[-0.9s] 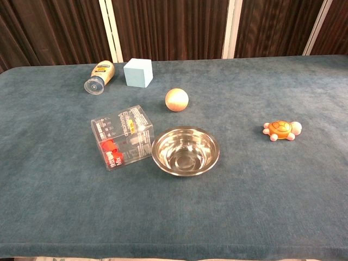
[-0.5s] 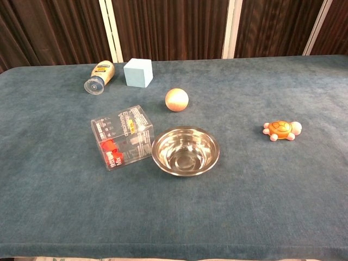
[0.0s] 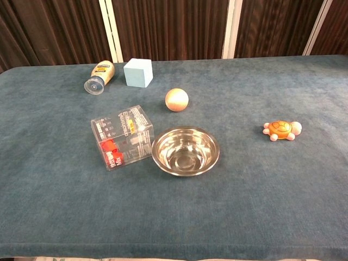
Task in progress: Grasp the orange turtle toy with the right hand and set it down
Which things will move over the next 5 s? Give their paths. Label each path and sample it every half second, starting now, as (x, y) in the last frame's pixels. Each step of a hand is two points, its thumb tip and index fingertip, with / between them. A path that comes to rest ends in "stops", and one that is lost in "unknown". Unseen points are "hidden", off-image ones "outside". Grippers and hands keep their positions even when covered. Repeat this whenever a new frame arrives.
orange turtle toy: (282, 130) (282, 130) (282, 130) (281, 130) (281, 131) (283, 129) (284, 126) (284, 129) (283, 121) (287, 126) (294, 142)
right hand: outside (321, 134)/(309, 108) (299, 139)/(290, 116) (284, 137)/(280, 121) (281, 135)/(282, 123) (283, 133)/(284, 121) (289, 133)/(280, 115) (287, 136)/(279, 112) (284, 123)/(283, 115) (288, 128)/(286, 119) (315, 148)/(293, 96)

